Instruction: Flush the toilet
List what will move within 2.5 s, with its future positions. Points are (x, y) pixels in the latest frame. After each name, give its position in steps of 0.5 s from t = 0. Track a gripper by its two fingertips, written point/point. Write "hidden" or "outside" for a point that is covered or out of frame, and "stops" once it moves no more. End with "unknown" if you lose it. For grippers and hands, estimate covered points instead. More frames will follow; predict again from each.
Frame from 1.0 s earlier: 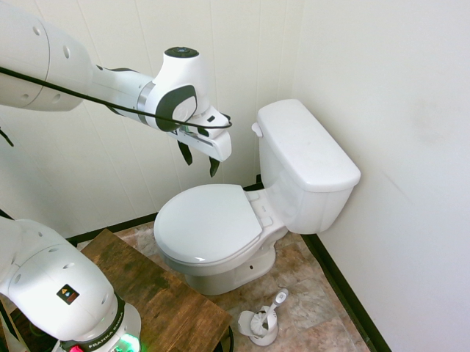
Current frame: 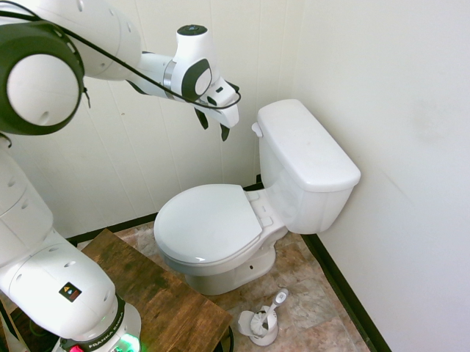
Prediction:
robot gripper: (206, 129)/(224, 141) (229, 117)/(242, 129) (245, 114)/(253, 121) (254, 118)/(256, 121) (254, 122)/(256, 124) (255, 129)/(257, 131)

